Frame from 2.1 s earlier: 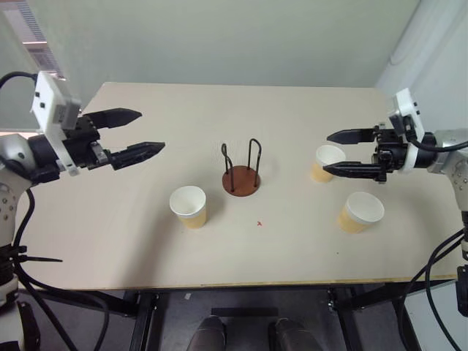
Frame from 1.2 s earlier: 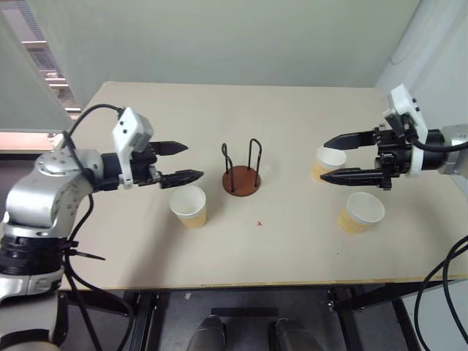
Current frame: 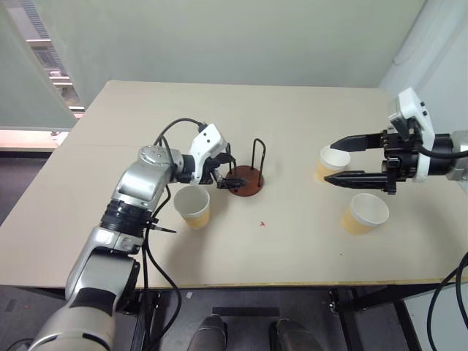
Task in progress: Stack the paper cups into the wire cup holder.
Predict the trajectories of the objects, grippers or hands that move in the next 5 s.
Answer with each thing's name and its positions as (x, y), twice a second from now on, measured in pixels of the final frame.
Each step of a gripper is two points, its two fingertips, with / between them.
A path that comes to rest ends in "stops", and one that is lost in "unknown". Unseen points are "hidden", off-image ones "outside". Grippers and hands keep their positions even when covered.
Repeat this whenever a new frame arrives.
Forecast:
wire cup holder with wooden base: (244, 173) (246, 173) (263, 189) (284, 209) (285, 211) (284, 211) (282, 211) (281, 211) stops
yellow paper cup: (332, 164) (333, 164) (336, 165) (336, 165) (336, 165) (335, 165) (333, 162) (333, 152) (313, 155) (292, 177) (284, 202)
left gripper: (235, 159)/(246, 183) (238, 169)/(241, 173) (253, 181)/(257, 185) (276, 204)/(279, 209) (266, 182)/(271, 200) (247, 159)/(253, 188) (222, 149)/(229, 179) (216, 162)/(222, 191) (210, 166)/(215, 196) (207, 165)/(212, 195) (195, 173)/(200, 204)
right gripper: (330, 146)/(324, 178) (330, 148)/(323, 180) (341, 150)/(333, 183) (348, 151)/(340, 185) (344, 148)/(335, 180) (338, 150)/(330, 176) (333, 158)/(328, 176) (337, 150)/(333, 157) (320, 156)/(316, 165) (299, 171)/(299, 184) (299, 158)/(304, 184)

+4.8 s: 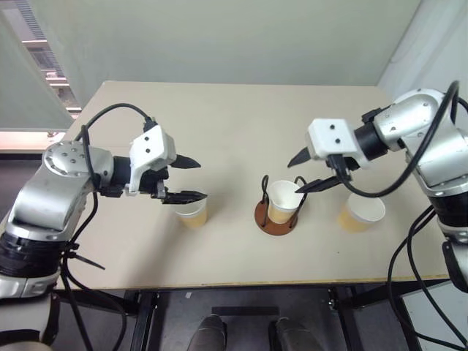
wire cup holder with wooden base: (279, 209) (279, 209) (279, 209) (279, 209) (279, 209) (281, 209) (295, 208) stops
yellow paper cup: (284, 202) (284, 202) (284, 202) (284, 202) (285, 202) (287, 202) (300, 203) stops
yellow paper cup: (189, 207) (189, 207) (189, 207) (191, 203) (209, 183) (251, 164) (293, 151) (303, 157) (303, 177) (305, 193) (304, 196)
yellow paper cup: (362, 212) (362, 212) (362, 212) (362, 212) (363, 212) (365, 213) (369, 214) (373, 215) stops
left gripper: (201, 166)/(208, 195) (186, 184)/(188, 216) (186, 194)/(187, 224) (193, 206)/(194, 220) (209, 189)/(213, 200) (248, 165)/(255, 180) (286, 151)/(293, 168) (298, 156)/(303, 173) (299, 177)/(301, 191) (313, 173)/(306, 191) (290, 153)/(282, 182)
right gripper: (287, 167)/(295, 192) (317, 144)/(318, 172) (318, 143)/(326, 174) (322, 144)/(335, 178) (330, 163)/(344, 195) (339, 175)/(353, 208) (361, 169)/(376, 203) (371, 168)/(385, 202) (388, 156)/(396, 189) (390, 153)/(393, 185) (387, 169)/(387, 198)

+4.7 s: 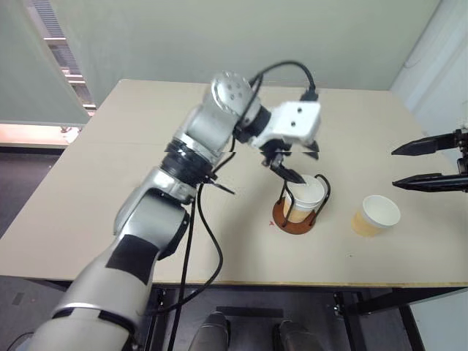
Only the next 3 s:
wire cup holder with wooden base: (298, 209) (297, 208) (296, 208) (293, 207) (290, 207) stops
yellow paper cup: (303, 203) (302, 202) (300, 202) (297, 201) (294, 201) stops
yellow paper cup: (305, 196) (303, 196) (301, 196) (298, 196) (296, 195) stops
yellow paper cup: (376, 216) (375, 215) (373, 209) (370, 185) (357, 164) (313, 162) (302, 182)
left gripper: (318, 159)/(306, 184) (271, 149)/(266, 181) (232, 142)/(232, 180) (225, 147)/(224, 185) (220, 152)/(218, 189) stops
right gripper: (391, 153)/(392, 184) (384, 180)/(383, 208) (379, 199)/(375, 223) (380, 183)/(372, 201) (370, 169)/(360, 182) (326, 166)/(320, 180) (309, 187)/(314, 197)

